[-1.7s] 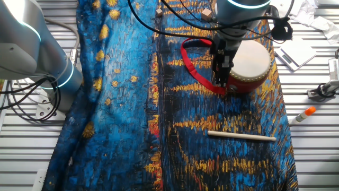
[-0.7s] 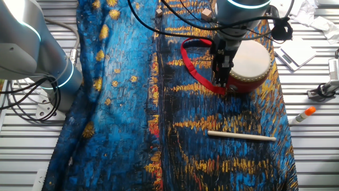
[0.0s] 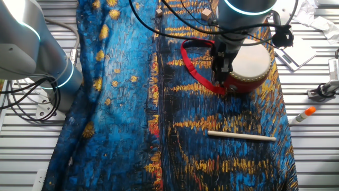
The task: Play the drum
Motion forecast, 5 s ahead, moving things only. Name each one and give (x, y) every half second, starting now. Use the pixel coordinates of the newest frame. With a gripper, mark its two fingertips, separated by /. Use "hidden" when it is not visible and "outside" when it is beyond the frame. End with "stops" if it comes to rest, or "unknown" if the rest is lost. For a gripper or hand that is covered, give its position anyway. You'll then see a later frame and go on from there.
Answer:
gripper: (215, 60)/(216, 82) (214, 69)/(215, 75) (215, 72)/(215, 72) (215, 77)/(215, 77) (220, 70)/(220, 70) (221, 61)/(221, 61) stops

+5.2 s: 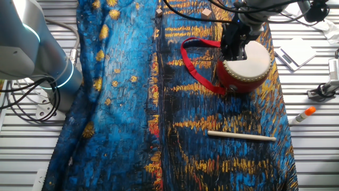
gripper: (221, 60)/(221, 60) (221, 60)/(221, 60) (221, 60)/(221, 60) (220, 60)/(220, 60) (221, 62)/(221, 62) (215, 89)/(215, 89) (221, 121)/(221, 121) (234, 147)/(234, 147) (242, 139)/(242, 139) (244, 141)/(244, 141) (245, 133)/(245, 133)

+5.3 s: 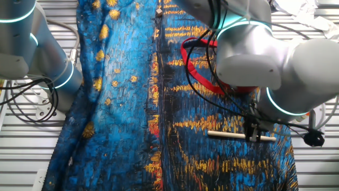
gripper: (245, 130)/(245, 130) (245, 131)/(245, 131) (246, 131)/(246, 131) (245, 131)/(245, 131) (245, 135)/(245, 135) (245, 138)/(245, 138) (245, 137)/(245, 140) (246, 131)/(245, 147) (238, 127)/(236, 146) (231, 133)/(230, 143) (228, 135)/(228, 138)

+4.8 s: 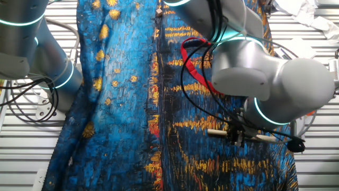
wooden drumstick: (242, 136) (244, 134) (245, 132) (246, 128) (248, 116) (242, 107) (231, 104) (233, 106) (240, 116) (246, 114) (249, 114)
gripper: (229, 134)/(228, 139) (228, 135)/(228, 138) (230, 133)/(230, 136) (235, 124)/(235, 128) (237, 111)/(237, 114) (229, 105)/(228, 108) (216, 101)/(215, 104) (218, 104)/(217, 107) (227, 114)/(226, 118) (231, 114)/(231, 117) (237, 110)/(237, 114)

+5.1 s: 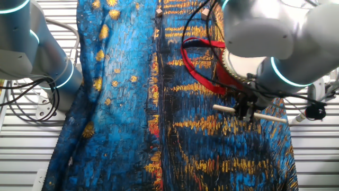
wooden drumstick: (250, 114) (252, 125) (251, 123) (246, 117) (245, 114) (245, 114) (245, 115) (246, 115) stops
gripper: (235, 113)/(235, 116) (236, 124)/(236, 128) (236, 121)/(235, 125) (230, 116)/(230, 119) (231, 114)/(231, 118) stops

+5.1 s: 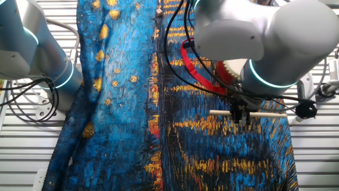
wooden drumstick: (248, 114) (259, 99) (270, 84) (281, 68) (285, 62) (282, 62) (278, 61) (278, 59) stops
gripper: (232, 114)/(232, 117) (234, 112)/(234, 115) (239, 92)/(239, 95) (261, 64)/(261, 68) (265, 59)/(265, 62) (265, 59)/(265, 62) (261, 58)/(260, 61) stops

